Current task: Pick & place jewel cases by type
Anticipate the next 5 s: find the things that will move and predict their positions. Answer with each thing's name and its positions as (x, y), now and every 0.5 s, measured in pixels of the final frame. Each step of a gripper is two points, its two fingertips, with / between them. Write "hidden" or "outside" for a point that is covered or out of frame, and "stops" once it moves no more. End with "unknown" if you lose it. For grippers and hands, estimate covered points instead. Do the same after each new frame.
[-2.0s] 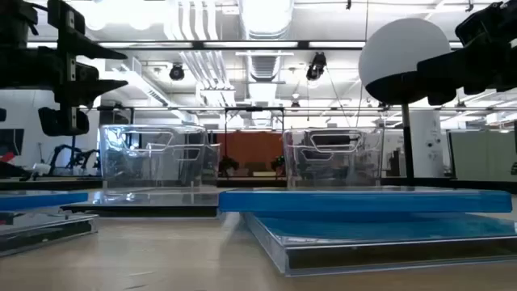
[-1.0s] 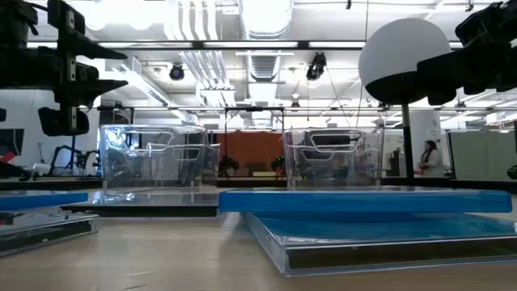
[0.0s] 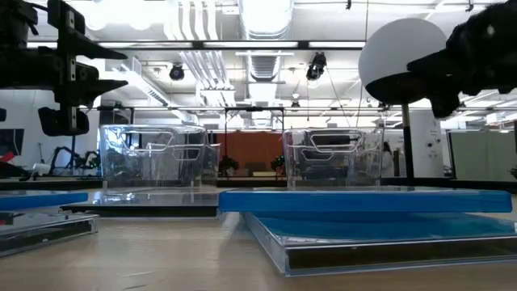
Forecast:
blue plastic case: (365, 200) (365, 200) (365, 200) (365, 200) (362, 200) (355, 200) (355, 200) (349, 200) (325, 196) (301, 193) (295, 192)
clear jewel case: (141, 202) (141, 202) (141, 202) (141, 202) (141, 202) (141, 202) (141, 202) (139, 202) (128, 202) (118, 203) (111, 203)
robot's left gripper: (125, 89)/(126, 68) (130, 91)/(129, 71) (134, 91)/(134, 70) (136, 95)/(136, 76) (137, 61)/(136, 43) (134, 87)/(134, 73) (169, 102)/(168, 94) (198, 133)/(198, 133) (222, 171)/(222, 171) (260, 170)/(260, 170) (205, 147)/(205, 147)
robot's right gripper: (405, 70)/(399, 87) (386, 90)/(390, 113) (363, 53)/(367, 78) (419, 106)/(441, 129) (454, 167)/(487, 194) (402, 188)/(435, 215) (392, 192)/(425, 220) (389, 194)/(421, 221) (402, 209)/(433, 233) (349, 166)/(373, 195) (335, 159)/(357, 186)

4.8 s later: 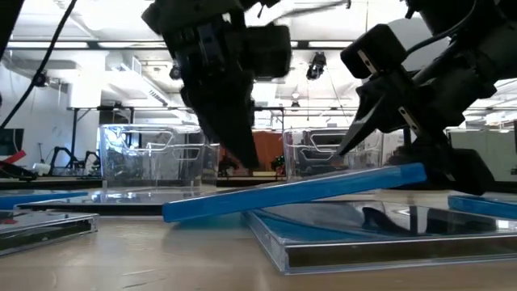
blue plastic case: (294, 192) (297, 192) (302, 192) (316, 146) (330, 100) (343, 54) (333, 95) (326, 128) (329, 126) (328, 126) (322, 151)
clear jewel case: (380, 234) (380, 234) (380, 234) (389, 232) (399, 230) (408, 229) (408, 229) (408, 229) (408, 229) (408, 230) (407, 234)
clear plastic bin: (333, 161) (333, 161) (333, 161) (333, 161) (333, 161) (333, 161) (331, 161) (324, 161) (321, 158) (331, 153) (325, 151)
clear jewel case: (111, 203) (110, 203) (111, 204) (124, 203) (136, 202) (149, 201) stops
blue plastic case: (496, 207) (493, 206) (504, 206) (497, 206) (490, 205) (482, 205) (482, 205) (482, 205) (482, 205) (484, 205) (489, 205)
robot's left gripper: (252, 159)/(252, 159) (176, 169)/(176, 169) (181, 199)/(181, 199) (211, 197)/(211, 197) (216, 180)/(216, 180) (251, 57)/(251, 57) (226, 26)/(226, 26) (213, 34)/(213, 34) (208, 49)/(208, 49) stops
robot's right gripper: (338, 159)/(361, 187) (335, 169)/(358, 192) (360, 185)/(387, 209) (325, 166)/(347, 191) (334, 122)/(337, 127) (356, 50)/(357, 52) (349, 97)/(351, 98) (330, 105)/(331, 106) (337, 95)/(336, 96) (340, 90)/(339, 91) (336, 124)/(330, 129)

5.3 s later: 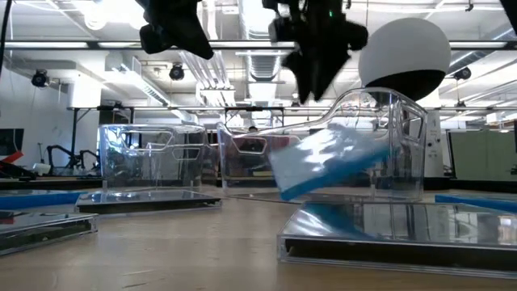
blue plastic case: (327, 162) (321, 165) (309, 169) (299, 194) (298, 193) (303, 189) (332, 182) (330, 188) (330, 188) (337, 189) (337, 191)
clear plastic bin: (325, 151) (324, 151) (322, 151) (322, 151) (318, 152) (311, 156) (339, 157) (341, 159) (341, 159) (344, 159) (334, 161)
robot's left gripper: (209, 54)/(209, 54) (202, 61)/(202, 61) (198, 64)/(198, 64) (194, 66)/(194, 66) (179, 51)/(179, 51) (171, 56)/(171, 56) (166, 65)/(166, 65) (166, 65)/(166, 65) (170, 63)/(170, 63) stops
robot's right gripper: (316, 100)/(303, 103) (338, 115)/(346, 119) (276, 100)/(289, 118) (293, 106)/(289, 104) (270, 142)/(267, 138) (287, 143)/(287, 143) (317, 134)/(318, 133) (313, 114)/(314, 110) (387, 87)/(369, 92) (387, 132)/(372, 134) (285, 133)/(290, 138)

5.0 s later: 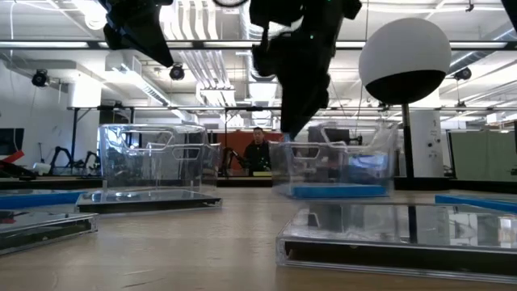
clear jewel case: (406, 235) (406, 235) (406, 235) (406, 235) (406, 235) (403, 233) (398, 229) (343, 216) stops
robot's left gripper: (169, 63)/(169, 63) (167, 64)/(167, 64) (184, 58)/(184, 58) (147, 87)/(147, 87) (115, 55)/(115, 55) (97, 43)/(97, 43) (90, 43)/(90, 43) (110, 48)/(110, 48) (163, 36)/(164, 17) (175, 144)/(169, 117) (203, 183)/(202, 169)
robot's right gripper: (285, 133)/(290, 138) (334, 82)/(334, 93) (427, 39)/(452, 76) (461, 86)/(487, 121) outside outside (224, 223)/(260, 241) (320, 143)/(334, 149) (381, 129)/(399, 138) (358, 157)/(385, 177) (370, 192)/(398, 215)

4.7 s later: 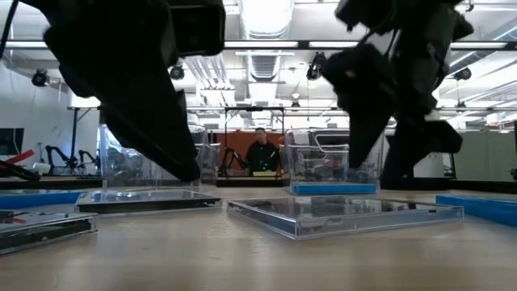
clear jewel case: (343, 216) (338, 217) (315, 220) (317, 220) (318, 221) (315, 208) (293, 162) (284, 155) (280, 137) (250, 88) (220, 38)
robot's left gripper: (191, 172)/(187, 152) (202, 194)/(201, 182) (192, 230)/(189, 225) (190, 233)/(187, 229) (196, 232)/(193, 226) (197, 233)/(194, 227) (190, 234)/(186, 227) (195, 232)/(191, 224) (197, 231)/(194, 224) (162, 176)/(157, 174) (105, 62)/(103, 43)
robot's right gripper: (358, 171)/(386, 188) (365, 192)/(392, 220) (343, 160)/(369, 199) (372, 184)/(398, 214) (363, 201)/(394, 236) (360, 122)/(384, 172) (306, 31)/(324, 92) (301, 56)/(321, 110) (288, 88)/(300, 117) (299, 104)/(303, 111) (243, 26)/(244, 31)

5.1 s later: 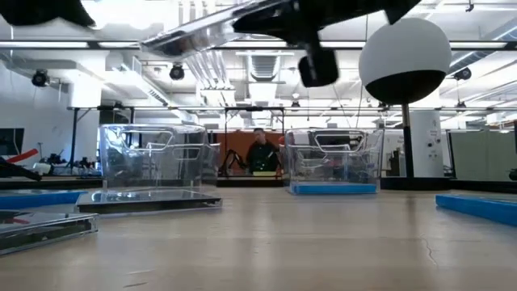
clear jewel case: (214, 28) (190, 75) (166, 121) (171, 148) (168, 156) (163, 169) (158, 184) (158, 188) stops
robot's left gripper: (94, 26)/outside outside outside outside outside outside outside (40, 114)/(24, 104) (86, 148)/(81, 143) (112, 174)/(112, 174) (110, 197)/(110, 197)
robot's right gripper: (232, 23)/(233, 27) (189, 64)/(190, 67) (171, 110)/(173, 113) (178, 128)/(183, 132) (181, 124)/(199, 139) (191, 99)/(209, 117) (262, 75)/(280, 90) (177, 109)/(215, 136) (192, 146)/(236, 172) (194, 142)/(239, 169) (190, 147)/(237, 175)

